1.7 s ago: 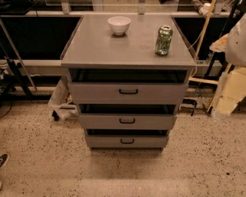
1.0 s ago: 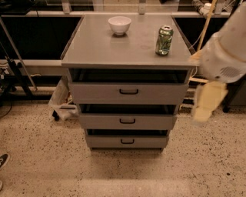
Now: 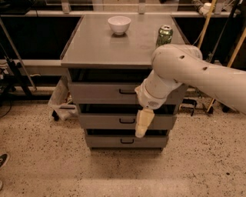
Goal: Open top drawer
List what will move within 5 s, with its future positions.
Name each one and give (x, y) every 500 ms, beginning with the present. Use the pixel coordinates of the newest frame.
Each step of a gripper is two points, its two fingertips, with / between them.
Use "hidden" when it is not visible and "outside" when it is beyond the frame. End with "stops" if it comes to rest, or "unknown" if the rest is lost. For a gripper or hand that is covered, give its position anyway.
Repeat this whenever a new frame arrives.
robot gripper: (136, 90)/(139, 136) (137, 90)/(139, 134) (145, 87)/(144, 127) (155, 82)/(150, 117) (156, 80)/(151, 114) (156, 79)/(150, 113) (153, 79)/(147, 110) (151, 79)/(145, 107) (151, 84)/(146, 103) (150, 88)/(147, 100) (150, 90)/(148, 100)

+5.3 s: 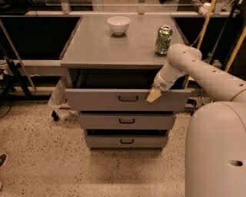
gray drawer with black handle: (128, 82) (129, 83) (129, 84) (128, 85) (128, 85) (128, 87) (128, 88) (128, 88) (128, 88) stops
robot gripper: (151, 91)/(148, 101) (152, 92)/(150, 102) (153, 93)/(150, 103) (152, 93)/(150, 104) (152, 95)/(151, 105) (152, 97)/(151, 107) (152, 98)/(151, 109) (152, 99)/(151, 109) (152, 99)/(151, 110) (152, 101)/(151, 112) (153, 102)/(151, 113)

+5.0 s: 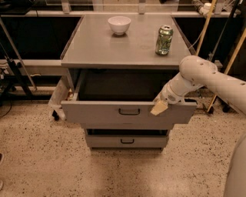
gray drawer with black handle: (128, 90) (128, 91) (128, 92) (128, 95) (128, 97) (129, 102) (128, 104) (128, 105) (128, 106) (128, 107) (128, 109)
robot gripper: (153, 102)/(151, 113) (152, 103)/(151, 114) (152, 105)/(151, 115) (153, 109)/(152, 121) (154, 110)/(152, 123) (155, 119)/(154, 131) (155, 122)/(154, 135) (155, 124)/(154, 136) (155, 125)/(154, 137) (155, 126)/(154, 137) (158, 129)/(156, 140)

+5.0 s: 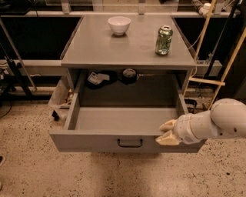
gray drawer with black handle: (128, 109) (128, 109) (128, 109) (128, 111) (128, 111) (128, 113) (128, 115) (128, 116) (128, 117) (129, 119) (128, 120)
robot gripper: (158, 129)/(156, 140) (158, 129)/(156, 140) (159, 130)/(156, 141) (160, 132)/(157, 142) (160, 132)/(158, 142) (160, 135)/(158, 146) (161, 140)/(159, 150) (161, 141)/(160, 151) (162, 143)/(160, 154) (164, 147)/(162, 157) (164, 149)/(161, 159)

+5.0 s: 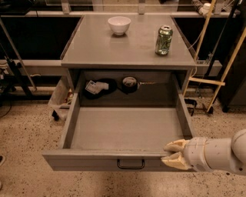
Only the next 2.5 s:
robot gripper: (164, 149)/(161, 159) (166, 146)/(161, 161) (169, 143)/(161, 164) (177, 131)/(163, 180) (192, 116)/(172, 173) (205, 104)/(180, 164)

